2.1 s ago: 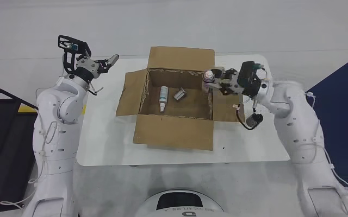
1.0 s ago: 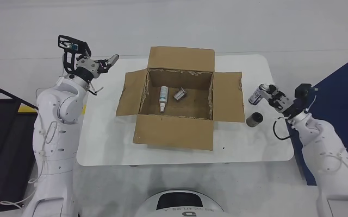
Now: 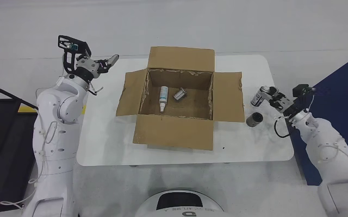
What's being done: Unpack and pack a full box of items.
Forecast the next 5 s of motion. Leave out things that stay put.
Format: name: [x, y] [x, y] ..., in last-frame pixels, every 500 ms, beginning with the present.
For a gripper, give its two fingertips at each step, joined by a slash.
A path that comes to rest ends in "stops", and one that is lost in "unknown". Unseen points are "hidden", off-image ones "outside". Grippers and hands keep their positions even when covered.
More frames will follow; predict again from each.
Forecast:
spray can: [260, 97] [254, 98] [253, 100] [253, 101] [253, 103] [253, 104] [253, 104] hidden [253, 104] stops
robot's right gripper: [263, 90]/[267, 88] [257, 92]/[261, 90] [255, 95]/[261, 91] [255, 97]/[263, 91] [262, 94]/[277, 79] [240, 90]/[248, 63] [235, 92]/[242, 65] [183, 105]/[197, 81] [178, 92]/[186, 84] [178, 92]/[186, 84] [178, 89]/[179, 89]

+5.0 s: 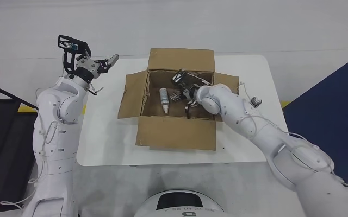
silver metal part: [177, 96] [172, 88] [213, 77] [235, 76] [262, 86] [298, 98] [295, 101] [288, 106] [273, 117] [271, 120] [271, 120]
robot's right gripper: [178, 89]/[179, 89] [176, 81]/[176, 80] [220, 72]/[220, 72] [247, 72]/[247, 72] [271, 82]/[272, 81] [309, 100]/[310, 100] [303, 100]/[304, 99] [292, 102]/[293, 102] [271, 115]/[271, 115] [268, 119]/[268, 119] [268, 124]/[271, 115]

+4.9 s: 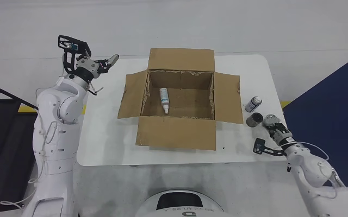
robot's left gripper: [85, 45]/[119, 57] [85, 45]/[119, 57] [85, 45]/[119, 57] [85, 45]/[119, 57] [86, 46]/[120, 58] [94, 46]/[126, 60] [114, 48]/[143, 64] [130, 43]/[160, 65] [170, 79]/[197, 79] [159, 88]/[187, 89] [153, 97]/[182, 95]
robot's right gripper: [266, 125]/[268, 116] [272, 119]/[282, 110] [261, 133]/[285, 105] [247, 139]/[268, 103] [240, 129]/[256, 90] stops

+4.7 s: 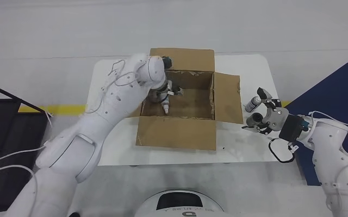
white bottle with teal label: [165, 100] [158, 98] [151, 97] [151, 95] [155, 93] [164, 91] stops
open cardboard box: [179, 98] [174, 95] [169, 92] stops
robot's left gripper: [156, 93]/[185, 93] [150, 99]/[178, 95] [141, 101]/[168, 95] [143, 103]/[169, 97] [141, 106]/[167, 101] [160, 103]/[168, 102] [163, 97]/[170, 96] [159, 98]/[182, 86] [155, 94]/[180, 92] [149, 87]/[173, 95] [141, 83]/[166, 98]

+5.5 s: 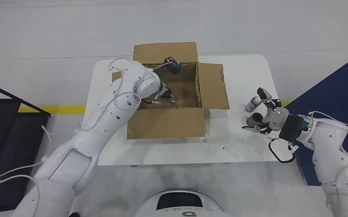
white bottle with teal label: [166, 91] [166, 91] [166, 91] [166, 91] [166, 91] [165, 92] [166, 94] [167, 90] [160, 87] [166, 91] [173, 96]
robot's left gripper: [155, 79]/[175, 99] [155, 81]/[177, 96] [157, 78]/[180, 91] [157, 82]/[180, 94] [156, 83]/[179, 93] [155, 86]/[177, 95] [164, 92]/[169, 94] [171, 82]/[176, 84] [163, 78]/[166, 81] [169, 83]/[172, 85] [179, 88]/[180, 90]
robot's right gripper: [241, 129]/[258, 89] [241, 129]/[258, 89] [241, 129]/[258, 89] [241, 129]/[258, 89] [241, 129]/[258, 89] [241, 129]/[258, 89] [241, 129]/[258, 89] [241, 129]/[258, 89] [241, 129]/[258, 89] [228, 124]/[244, 85] [220, 117]/[237, 79]

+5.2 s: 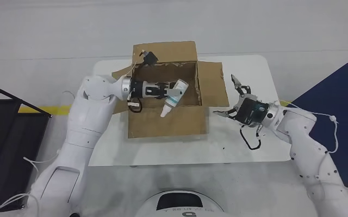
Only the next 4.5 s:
white bottle with teal label: [175, 97] [178, 94] [178, 90] [183, 79] [191, 79] [194, 86] stops
robot's left gripper: [180, 91]/[181, 92] [190, 91]/[192, 93] [186, 89]/[185, 86] [189, 76]/[190, 69] [197, 83]/[200, 75] [198, 87]/[201, 79] stops
robot's right gripper: [212, 113]/[230, 76] [198, 113]/[215, 74] [195, 113]/[211, 75] [190, 115]/[205, 76] [182, 110]/[196, 74] [181, 94]/[189, 75] [186, 85]/[187, 84] [185, 85]/[185, 84] [183, 101]/[197, 68] [185, 99]/[199, 68]

